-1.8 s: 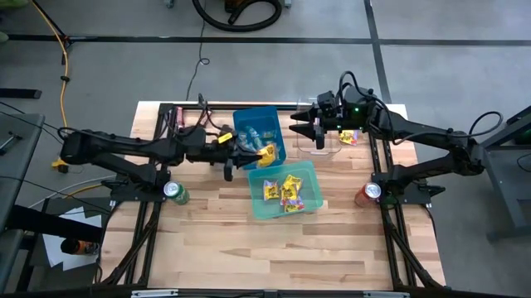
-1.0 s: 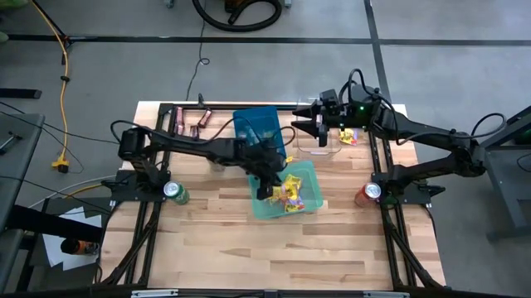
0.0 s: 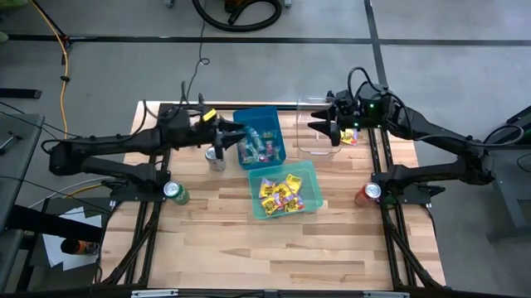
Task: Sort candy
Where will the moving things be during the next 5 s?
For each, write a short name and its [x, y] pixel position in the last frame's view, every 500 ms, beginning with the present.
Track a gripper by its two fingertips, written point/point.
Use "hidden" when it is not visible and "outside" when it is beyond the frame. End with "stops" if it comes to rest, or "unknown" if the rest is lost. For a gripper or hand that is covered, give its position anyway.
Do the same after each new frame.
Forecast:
yellow candy packet: [348, 137] [348, 137] [348, 137] [348, 137] [348, 136] [347, 136] hidden hidden hidden hidden [297, 149]
robot's right gripper: [308, 124]/[311, 115] [332, 94]/[342, 92] [350, 114]/[361, 116] [346, 130]/[353, 138] [345, 135]/[351, 143] [346, 139]/[352, 145] [350, 143]/[350, 144] [354, 117]/[354, 117] [352, 98]/[352, 98] [317, 116]/[317, 116] [300, 146]/[300, 146]

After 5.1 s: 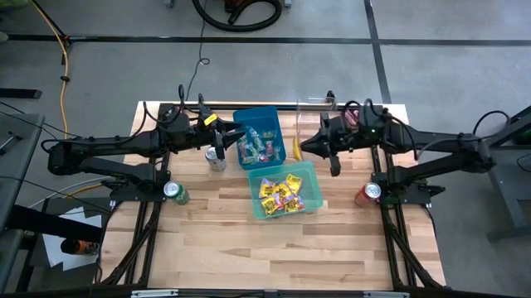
yellow candy packet: [297, 149] [293, 173] [290, 189] stops
robot's left gripper: [241, 125]/[245, 132] [241, 125]/[245, 132] [241, 125]/[245, 133] [241, 125]/[245, 133] [241, 125]/[245, 133] [241, 125]/[245, 133] [241, 125]/[245, 133] [242, 126]/[245, 134] [242, 127]/[245, 135] [217, 107]/[225, 111] [190, 134]/[197, 136]
robot's right gripper: [298, 147]/[298, 147] [287, 178]/[287, 178] [287, 185]/[287, 185] [291, 186]/[291, 186] [292, 187]/[292, 185] [293, 189]/[290, 175] [284, 142]/[286, 126] [283, 146]/[283, 130] [291, 137]/[292, 125] [287, 139]/[289, 128] [287, 141]/[289, 130]

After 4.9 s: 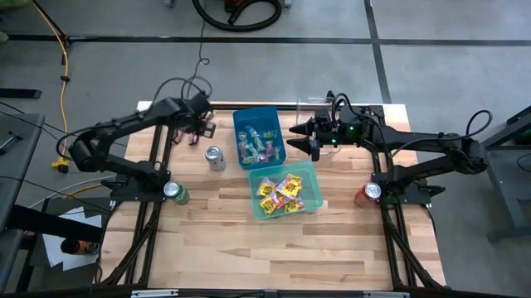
maroon wrapped candy bar: [194, 134] [194, 134] [194, 134] [194, 134] hidden [240, 132] [256, 150] [258, 147] [261, 146] [262, 147] [275, 142]
robot's left gripper: [190, 127]/[198, 129] [193, 135]/[200, 136] [190, 138]/[197, 138] [192, 142]/[196, 143] [205, 118]/[205, 118] [237, 140]/[237, 141] [255, 160]/[255, 161] [256, 156]/[256, 156] [259, 156]/[259, 157] [259, 155]/[260, 157] [246, 145]/[247, 152]
robot's right gripper: [287, 141]/[289, 130] [287, 142]/[290, 131] [287, 142]/[290, 132] [288, 144]/[291, 134] [288, 143]/[291, 133] [286, 136]/[288, 126] [286, 137]/[288, 126] [280, 148]/[280, 137] [256, 152]/[255, 139] [257, 148]/[256, 146] [272, 139]/[272, 138]

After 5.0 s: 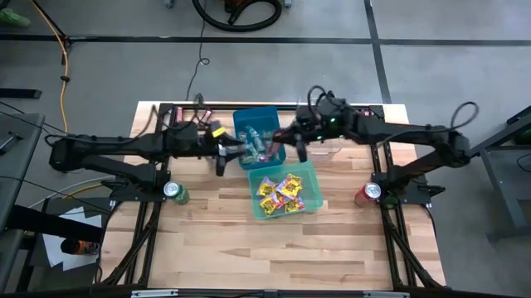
maroon wrapped candy bar: [275, 142] [314, 130] [313, 130] [312, 131] [311, 131] [311, 131] [311, 131] hidden hidden hidden hidden
maroon wrapped candy bar: [205, 118] [205, 118] hidden hidden hidden hidden [204, 119] [219, 121] [237, 124] [256, 127] [268, 132]
robot's left gripper: [246, 145]/[247, 152] [227, 128]/[232, 136] [227, 128]/[232, 135] [228, 126]/[233, 133] [217, 107]/[225, 112] [197, 111]/[206, 113] [197, 123]/[206, 125] [200, 125]/[201, 125] [213, 103]/[213, 103] [251, 126]/[251, 127] [268, 139]/[268, 139]
robot's right gripper: [272, 139]/[272, 138] [312, 127]/[313, 127] [319, 118]/[321, 117] [310, 115]/[320, 109] [299, 116]/[303, 107] [296, 121]/[301, 112] [296, 122]/[301, 113] [296, 121]/[302, 112] [295, 117]/[301, 108] [289, 127]/[291, 115] [274, 142]/[274, 129]

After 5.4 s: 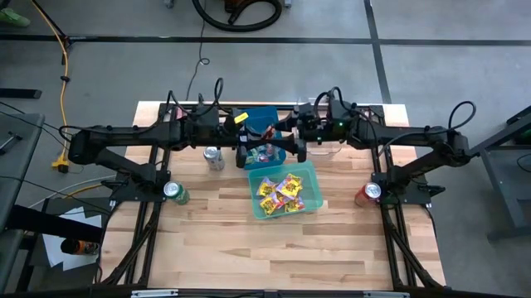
maroon wrapped candy bar: [269, 133] [267, 132] [290, 123] hidden hidden hidden hidden hidden hidden hidden hidden
maroon wrapped candy bar: hidden hidden hidden hidden hidden [179, 131] [179, 131] [179, 131] [179, 132] hidden [236, 118]
robot's left gripper: [268, 138]/[268, 139] [267, 136]/[268, 140] [236, 124]/[241, 133] [235, 134]/[242, 142] [235, 132]/[242, 140] [198, 99]/[209, 103] [176, 125]/[188, 126] [176, 135]/[187, 136] [178, 138]/[184, 139] [194, 124]/[194, 124] [235, 123]/[235, 123]
robot's right gripper: [268, 140]/[268, 127] [268, 132]/[268, 131] [289, 122]/[289, 121] [315, 129]/[316, 128] [316, 127]/[324, 124] [310, 123]/[319, 121] [309, 123]/[318, 121] [309, 123]/[318, 120] [307, 126]/[316, 123] [305, 127]/[314, 124] [292, 122]/[293, 115]

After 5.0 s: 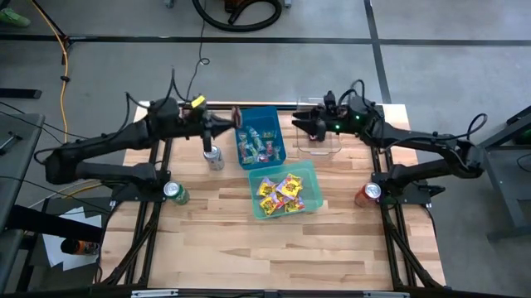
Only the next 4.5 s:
maroon wrapped candy bar: [236, 118] [266, 143] [267, 144] [267, 145] [267, 145] [267, 143] hidden [323, 128] stops
robot's left gripper: [235, 123]/[235, 123] [264, 148]/[264, 148] [265, 149]/[265, 149] [265, 151]/[265, 151] [265, 151]/[265, 151] [260, 143]/[260, 150] [234, 140]/[237, 148] stops
robot's right gripper: [292, 122]/[293, 115] [283, 148]/[282, 134] [276, 145]/[277, 133] [268, 149]/[268, 138] [268, 143]/[268, 143] [269, 138]/[269, 138] [303, 125]/[303, 125] [321, 129]/[324, 128] [325, 108]/[336, 105] [347, 94]/[359, 97]

